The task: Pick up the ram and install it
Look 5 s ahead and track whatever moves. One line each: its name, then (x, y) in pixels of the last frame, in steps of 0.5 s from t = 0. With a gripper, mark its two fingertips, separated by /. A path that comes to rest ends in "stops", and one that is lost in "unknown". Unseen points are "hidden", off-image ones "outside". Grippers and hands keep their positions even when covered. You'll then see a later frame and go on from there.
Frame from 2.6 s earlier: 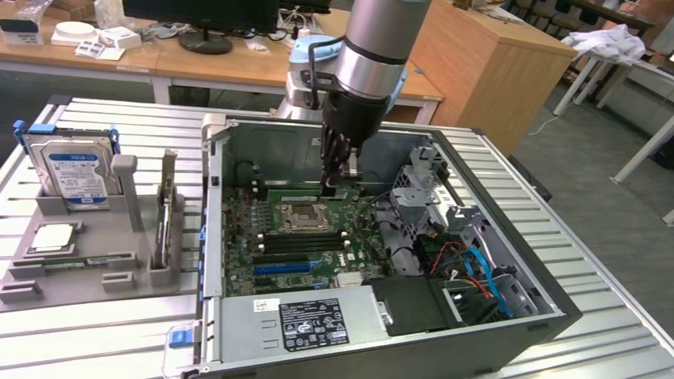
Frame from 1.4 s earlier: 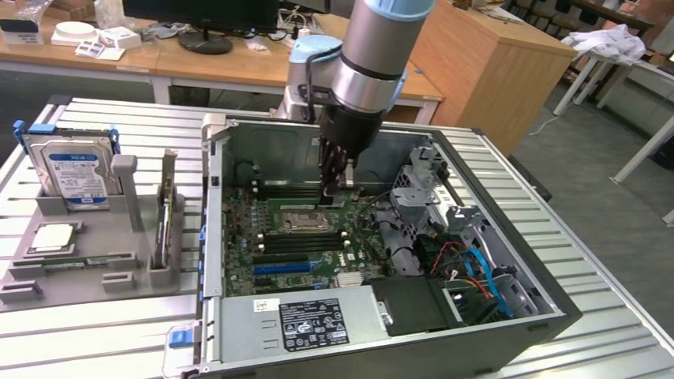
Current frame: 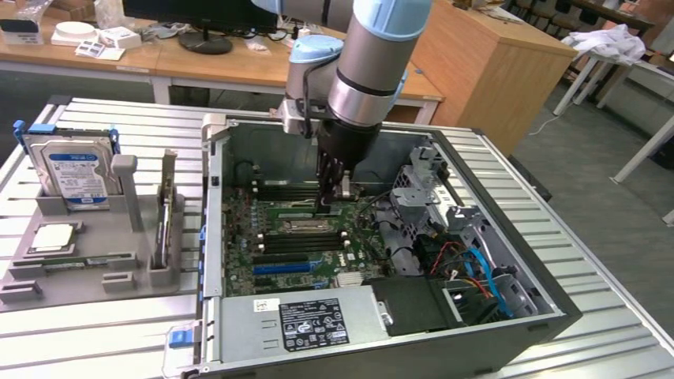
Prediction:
green RAM stick: (303, 213) (305, 213) (311, 214) (311, 217) (311, 218) (310, 221) (310, 224) stops

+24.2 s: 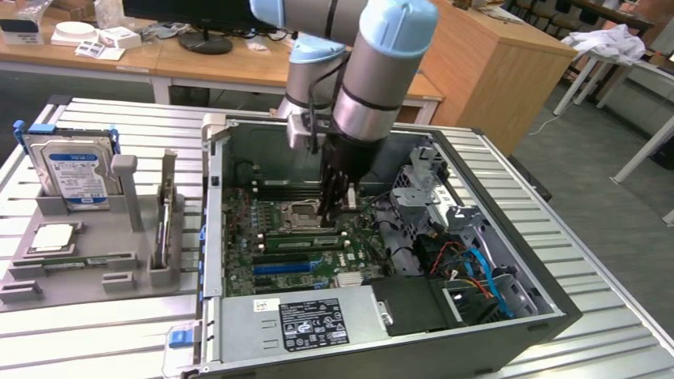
gripper: (323, 218)/(325, 228) (326, 207)/(328, 218) (329, 197)/(332, 207) (332, 186)/(335, 197) (334, 179)/(337, 189) stops

